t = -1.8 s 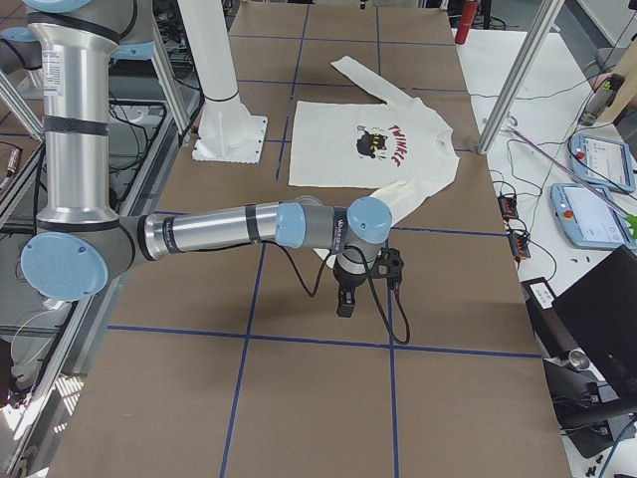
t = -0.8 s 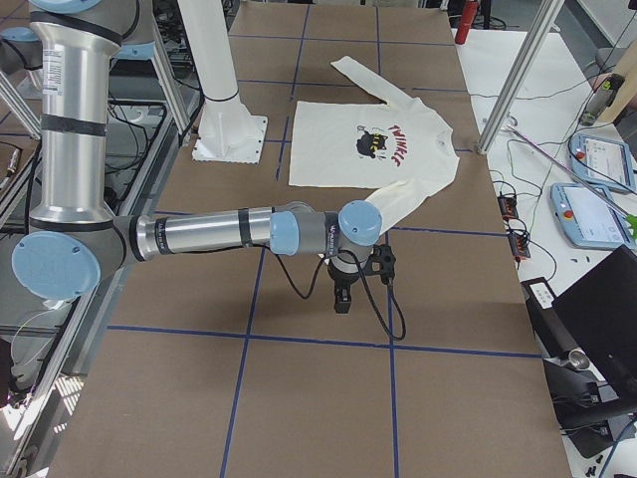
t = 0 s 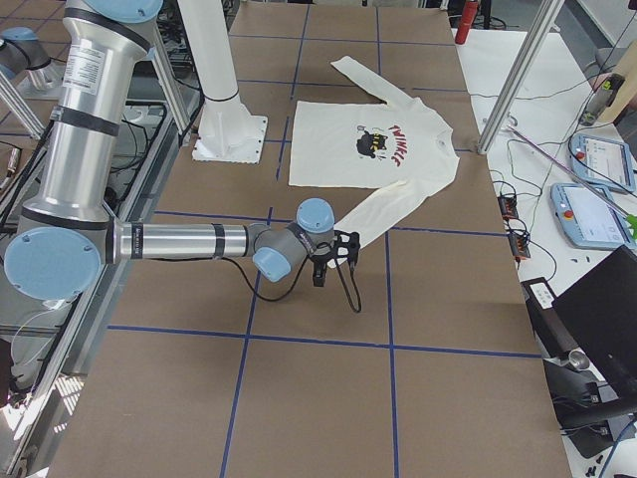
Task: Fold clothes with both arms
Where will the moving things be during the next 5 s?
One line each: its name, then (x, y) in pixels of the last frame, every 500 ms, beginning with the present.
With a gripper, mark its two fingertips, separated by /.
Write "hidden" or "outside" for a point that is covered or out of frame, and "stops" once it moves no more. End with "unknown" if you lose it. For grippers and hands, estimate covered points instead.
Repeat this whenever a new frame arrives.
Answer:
robot's right gripper: (325, 253)/(322, 281) (337, 242)/(331, 267) (335, 248)/(329, 271) (333, 258)/(330, 267) (332, 261)/(332, 261) (333, 260)/(332, 264) (335, 255)/(330, 272) (335, 256)/(331, 271) (334, 262)/(332, 269) (335, 253)/(335, 253) (361, 183)/(361, 183)

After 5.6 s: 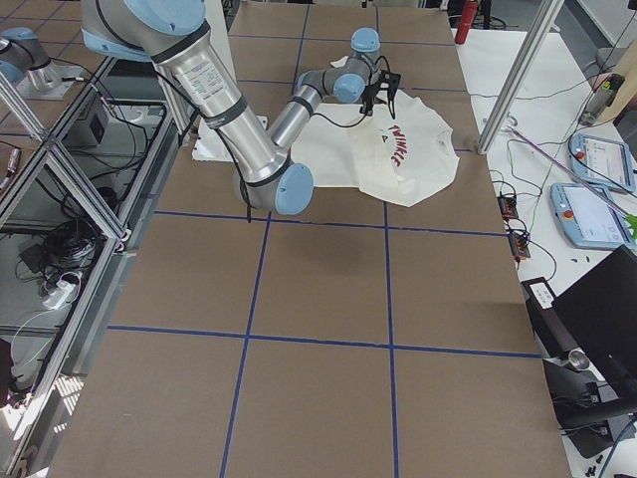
robot's left gripper: (370, 3)/(364, 9) (370, 3)/(364, 9) (370, 3)/(364, 9) (372, 7)/(365, 13) (364, 28)/(359, 34) (356, 45)/(352, 51) (349, 53)/(347, 58) (345, 54)/(344, 59) (346, 56)/(344, 61) stops
robot's right gripper: (369, 115)/(369, 115) (365, 97)/(365, 97) (361, 99)/(361, 99) (364, 97)/(363, 101) (367, 94)/(362, 111) (372, 121)/(365, 141) (370, 154)/(365, 176) (371, 160)/(366, 182) stops

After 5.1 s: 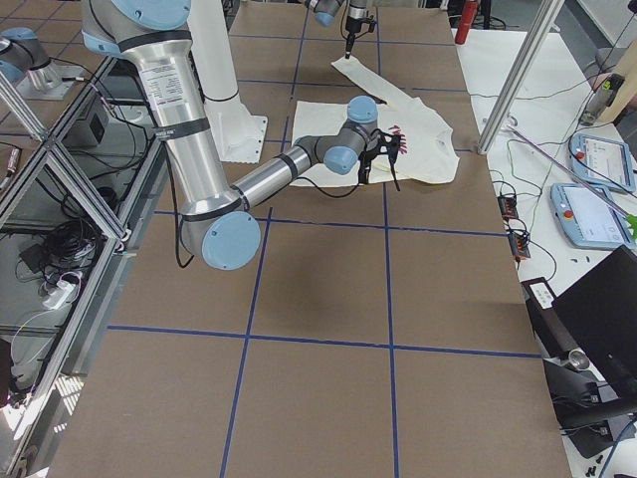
robot's left gripper: (347, 60)/(346, 60) (349, 56)/(349, 56) (368, 56)/(368, 56) (363, 94)/(363, 94) (365, 134)/(365, 134) (372, 153)/(372, 154) (367, 159)/(368, 160) (368, 134)/(370, 137) (372, 99)/(373, 101) (374, 93)/(375, 94) (374, 94)/(375, 95)
robot's right gripper: (371, 160)/(366, 183) (368, 166)/(363, 188) (362, 187)/(358, 210) (362, 197)/(358, 221) (362, 198)/(358, 222) (361, 199)/(357, 224) (361, 200)/(356, 224) (353, 190)/(347, 213) (326, 170)/(317, 191) (304, 168)/(293, 184) (298, 170)/(287, 185)

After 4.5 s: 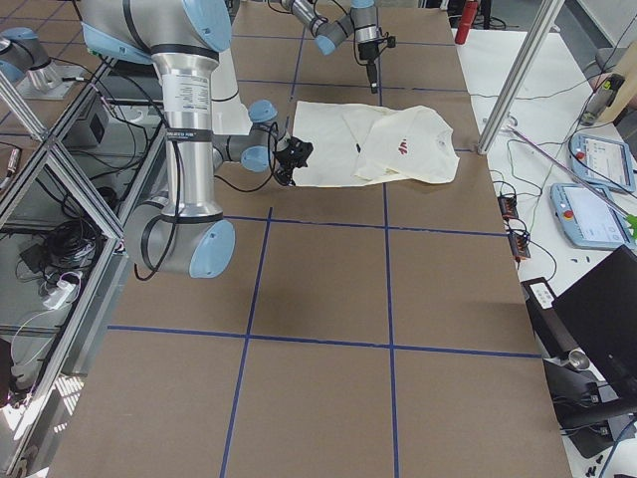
robot's left gripper: (374, 93)/(375, 94) (374, 94)/(375, 95) (374, 94)/(375, 95) (374, 94)/(375, 95) (374, 93)/(375, 95) (363, 89)/(366, 91) (328, 90)/(332, 93) (306, 98)/(311, 103) (299, 101)/(304, 106) (299, 103)/(302, 106) (299, 103)/(299, 103)
robot's right gripper: (305, 167)/(294, 184) (298, 170)/(288, 184) (297, 174)/(287, 187) (295, 177)/(286, 188) (290, 182)/(288, 184) (290, 179)/(290, 179) (290, 174)/(290, 174) stops

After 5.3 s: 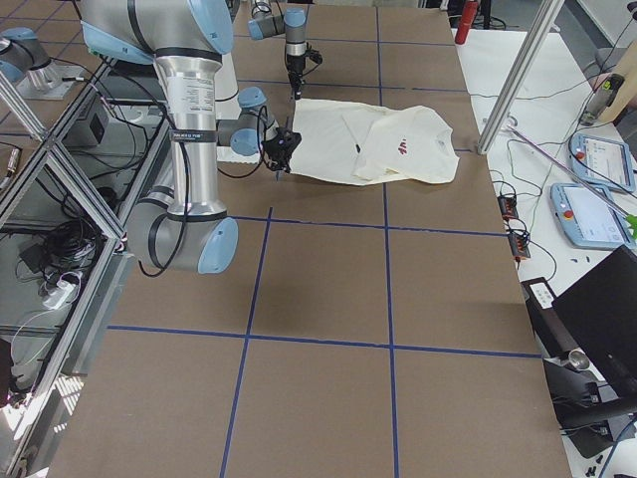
cream long-sleeve shirt: (371, 142) (361, 143) (351, 145) (364, 148) (374, 148) (380, 149) (383, 151) stops
robot's left gripper: (297, 100)/(298, 100) (286, 88)/(286, 89) (285, 77)/(285, 77) (330, 74)/(330, 74) (363, 80)/(363, 80) (384, 91)/(384, 91) (392, 99)/(392, 99) (395, 103)/(395, 103) (402, 96)/(405, 98) (397, 86)/(400, 89) (390, 81)/(393, 84)
robot's right gripper: (288, 172)/(288, 172) (267, 160)/(267, 160) (275, 153)/(275, 153) (319, 151)/(319, 151) (365, 160)/(365, 160) (396, 171)/(396, 171) (408, 185)/(408, 186) (410, 192)/(410, 193) (412, 191)/(411, 192) (398, 171)/(392, 184) (366, 173)/(355, 188)

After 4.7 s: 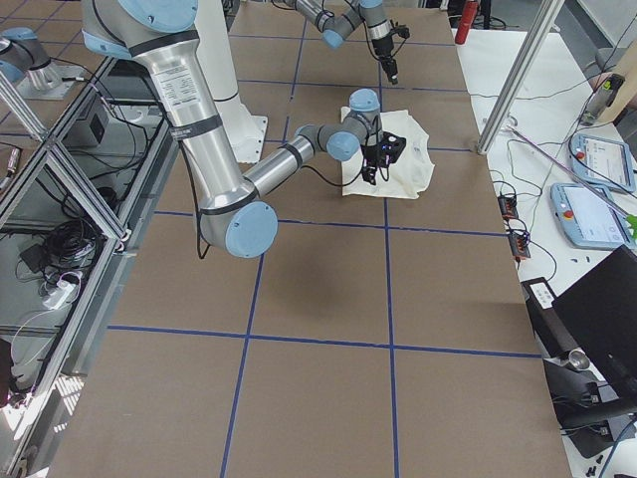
cream long-sleeve shirt: (387, 153) (387, 153) (387, 153) (387, 153) (385, 154) (369, 163) (328, 173) (321, 175) stops
robot's left gripper: (392, 82)/(395, 85) (390, 81)/(393, 83) (390, 81)/(393, 84) (390, 81)/(393, 84) (390, 81)/(393, 84) (389, 79)/(392, 82) (381, 80)/(384, 82) (360, 93)/(364, 95) (340, 108)/(346, 111) (332, 119)/(338, 122) (333, 121)/(337, 124)
robot's right gripper: (383, 169)/(373, 184) (359, 176)/(347, 190) (353, 182)/(341, 196) (349, 188)/(345, 193) (347, 185)/(346, 186) (319, 172)/(319, 173) (266, 156)/(265, 157) (259, 151)/(252, 159) (318, 151)/(302, 168) (340, 160)/(326, 179) (341, 162)/(327, 181)

